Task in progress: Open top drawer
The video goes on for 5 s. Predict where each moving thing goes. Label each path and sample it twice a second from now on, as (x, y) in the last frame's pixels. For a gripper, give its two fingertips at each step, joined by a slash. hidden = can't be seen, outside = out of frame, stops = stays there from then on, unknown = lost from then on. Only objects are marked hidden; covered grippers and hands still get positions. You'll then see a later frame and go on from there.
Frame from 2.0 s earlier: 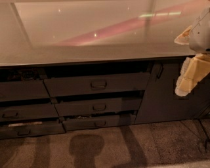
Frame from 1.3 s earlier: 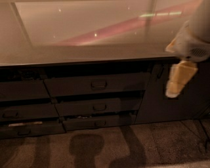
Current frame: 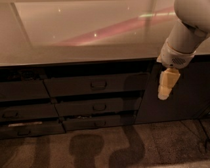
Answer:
robot gripper: (157, 61)/(163, 98) (160, 64)/(165, 107) (162, 67)/(168, 115) (150, 67)/(159, 115) (138, 68)/(150, 116) (128, 69)/(142, 116) (122, 70)/(137, 118) (124, 67)/(137, 111) (124, 64)/(136, 104) (125, 66)/(137, 106) (126, 69)/(138, 109)

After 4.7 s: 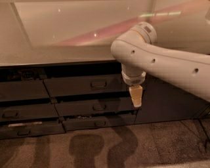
robot gripper: (125, 66)/(137, 106) (126, 70)/(138, 110) (127, 74)/(139, 115) (126, 75)/(139, 115) (126, 75)/(139, 115) (127, 75)/(139, 114) (131, 74)/(142, 108) (133, 72)/(142, 103) (132, 67)/(140, 97) (131, 63)/(139, 93) (131, 68)/(140, 98)

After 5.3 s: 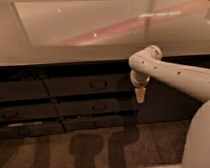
robot gripper: (131, 73)/(140, 102) (131, 72)/(140, 101) (130, 68)/(138, 97) (130, 70)/(140, 98) (128, 71)/(140, 99) (130, 71)/(141, 99) (134, 71)/(143, 99) (134, 71)/(141, 97) (134, 71)/(138, 92) (133, 72)/(136, 86) (133, 73)/(135, 85)

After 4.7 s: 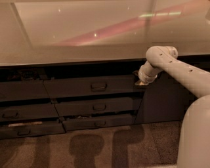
dark gray drawer: (97, 85) (97, 85) (97, 86) (97, 87) (97, 87) (97, 88) (97, 88) (97, 89) (97, 89) stops
robot gripper: (133, 73)/(135, 84) (133, 73)/(135, 85) (134, 73)/(136, 85) (134, 75)/(136, 87) (134, 76)/(136, 88) (135, 77)/(137, 89) (135, 77)/(137, 90) (136, 78)/(138, 91) (136, 80)/(138, 93) (136, 82)/(139, 94) (136, 82)/(139, 95)

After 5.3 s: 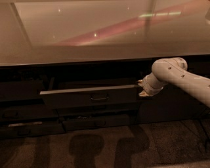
dark gray drawer: (97, 91) (97, 91) (97, 92) (98, 92) (98, 93) (98, 93) (98, 94) (98, 95) stops
robot gripper: (136, 82)/(139, 95) (136, 84)/(139, 96) (137, 84)/(140, 95) (138, 85)/(141, 97) (138, 86)/(141, 98) (138, 87)/(142, 99) (139, 89)/(142, 100) (142, 92)/(145, 100) (143, 93)/(145, 101) (143, 94)/(146, 102) (146, 86)/(150, 101)

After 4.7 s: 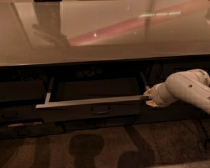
robot gripper: (144, 94)/(146, 102) (147, 83)/(152, 100) (150, 71)/(159, 103) (152, 66)/(161, 104) (152, 75)/(157, 94) (153, 81)/(155, 88) (154, 83)/(155, 86) (154, 82)/(155, 85) (154, 80)/(155, 84) (152, 80)/(153, 84) (148, 82)/(149, 85)

